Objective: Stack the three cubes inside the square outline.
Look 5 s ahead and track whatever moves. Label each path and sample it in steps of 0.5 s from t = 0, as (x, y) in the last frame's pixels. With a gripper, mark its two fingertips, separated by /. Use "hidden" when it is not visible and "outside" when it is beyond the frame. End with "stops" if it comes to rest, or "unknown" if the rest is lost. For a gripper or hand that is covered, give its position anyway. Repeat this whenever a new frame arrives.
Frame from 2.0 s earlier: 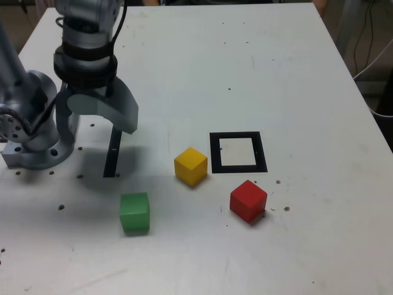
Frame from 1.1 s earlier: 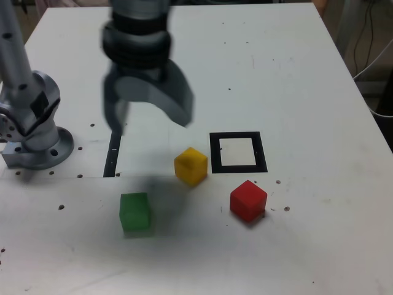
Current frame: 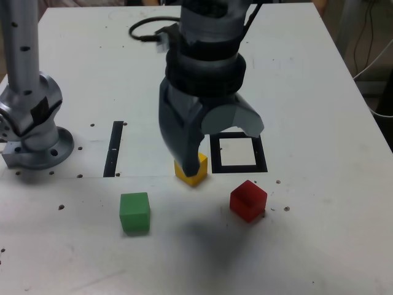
red cube: (248, 201) (248, 201) (248, 201) (248, 201) (248, 201) (247, 195) (246, 181) (244, 167) (243, 160) (242, 155) (242, 151)
gripper: (244, 146)/(185, 162) (277, 169)/(223, 194) (263, 169)/(217, 194) (269, 190)/(228, 215) (256, 197)/(227, 214) (256, 207)/(232, 220) (258, 213)/(242, 222) (250, 182)/(234, 187) (241, 153)/(224, 153) (238, 148)/(222, 148) (247, 158)/(230, 157)

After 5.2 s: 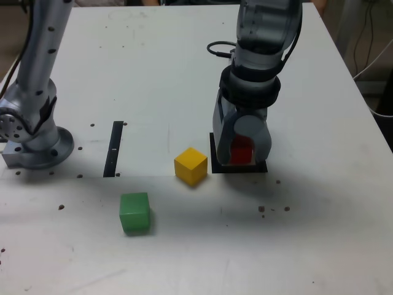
yellow cube: (191, 167) (191, 167) (191, 167) (191, 167) (191, 167) (191, 167) (191, 167) (191, 167) hidden hidden (191, 155)
gripper: (248, 158)/(230, 157) (258, 154)/(230, 152) (276, 156)/(224, 151) (276, 106)/(216, 108) (211, 121)/(154, 106) (217, 146)/(158, 129) (205, 179)/(157, 154) (199, 190)/(160, 155) (215, 203)/(175, 168) (208, 167)/(167, 136) (199, 171)/(161, 139)

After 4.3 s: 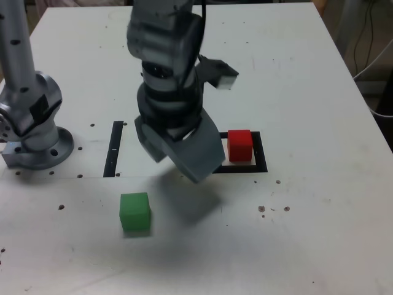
yellow cube: hidden (191, 155) (191, 155) (191, 155) (186, 154) (184, 152) (187, 147) (202, 128) (217, 108) (230, 111) (239, 124)
gripper: (210, 187)/(170, 154) (203, 160)/(162, 129) (202, 173)/(161, 145) (202, 171)/(160, 150) (197, 167)/(165, 153) (191, 161)/(172, 153) (183, 156)/(174, 153) (189, 121)/(180, 118) (219, 109)/(209, 108) (232, 125)/(222, 124) (239, 131)/(229, 130)

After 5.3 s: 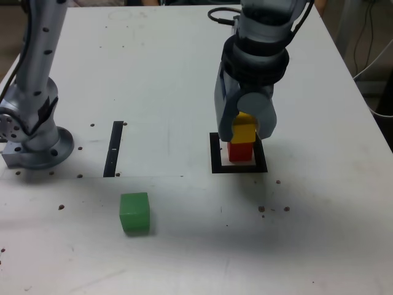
gripper: (242, 133)/(233, 133) (249, 136)/(232, 134) (265, 137)/(228, 134) (277, 128)/(229, 126) (251, 115)/(196, 108) (198, 123)/(136, 118) (152, 158)/(85, 160) (164, 213)/(99, 208) (158, 230)/(109, 224) (135, 212)/(123, 211) (129, 213)/(124, 213)

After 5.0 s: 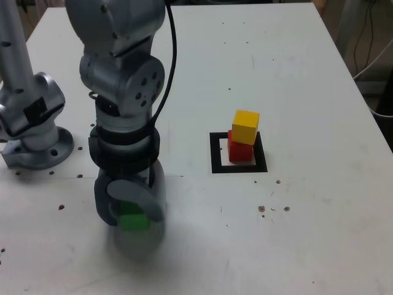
green cube: (134, 212) (150, 172) (197, 130) (252, 101) (246, 102) (244, 107) (246, 111) (251, 114) stops
gripper: (129, 213)/(124, 213) (135, 187)/(130, 187) (192, 119)/(187, 118) (252, 105)/(247, 105) (241, 106)/(236, 105) (240, 114)/(234, 113) (261, 117)/(233, 113) (297, 116)/(238, 110) (278, 109)/(219, 102) (200, 95)/(139, 85) (142, 121)/(88, 106)

